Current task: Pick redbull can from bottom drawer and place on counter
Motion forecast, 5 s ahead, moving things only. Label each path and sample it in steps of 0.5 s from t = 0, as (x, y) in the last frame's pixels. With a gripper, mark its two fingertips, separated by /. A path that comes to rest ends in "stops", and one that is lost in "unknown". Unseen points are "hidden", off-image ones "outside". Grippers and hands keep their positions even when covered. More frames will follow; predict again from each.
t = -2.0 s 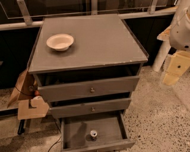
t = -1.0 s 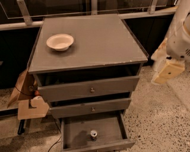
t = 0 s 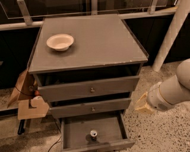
robot gripper: (135, 110)/(134, 107) (134, 114)/(134, 111) (130, 119)/(130, 117) (125, 125)/(124, 123) (119, 131)/(119, 129) (114, 131)/(114, 129) (107, 131)/(106, 129) (102, 134)/(102, 133) (99, 135)/(99, 134) (98, 137)/(99, 132) (97, 143)/(99, 126)

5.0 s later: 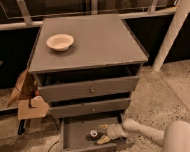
Red Bull can: (94, 135) (94, 135) (94, 135) (94, 134) (94, 133) (94, 133) (94, 132) (94, 126) (92, 123) (92, 121) (93, 116)
robot gripper: (97, 143)/(99, 126) (95, 142)/(96, 126) (92, 142)/(94, 125) (91, 140)/(92, 126) (91, 137)/(91, 129) (91, 136)/(91, 128) (91, 135)/(91, 127) (91, 129)/(91, 121) (89, 126)/(89, 117) (88, 124)/(89, 114) (88, 119)/(90, 109)

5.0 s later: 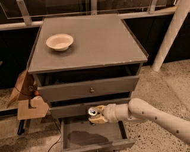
Red Bull can: (93, 116) (93, 108) (94, 100) (94, 89) (94, 76) (92, 71) (91, 62) (91, 54) (92, 50) (93, 47) (94, 47)
robot gripper: (88, 119)/(90, 109) (88, 111)/(90, 101) (88, 103)/(90, 92) (88, 92)/(90, 81) (86, 78)/(89, 67) (85, 74)/(88, 62) (83, 65)/(86, 53) (84, 56)/(88, 46) (85, 51)/(89, 42) (86, 47)/(90, 39) (87, 46)/(91, 39)

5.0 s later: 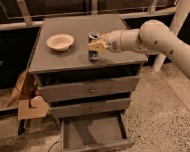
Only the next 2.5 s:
robot gripper: (87, 46)/(91, 39) (87, 47)/(90, 40) (86, 47)/(89, 40) (86, 48)/(90, 40) (85, 51)/(90, 39) (84, 55)/(92, 37)

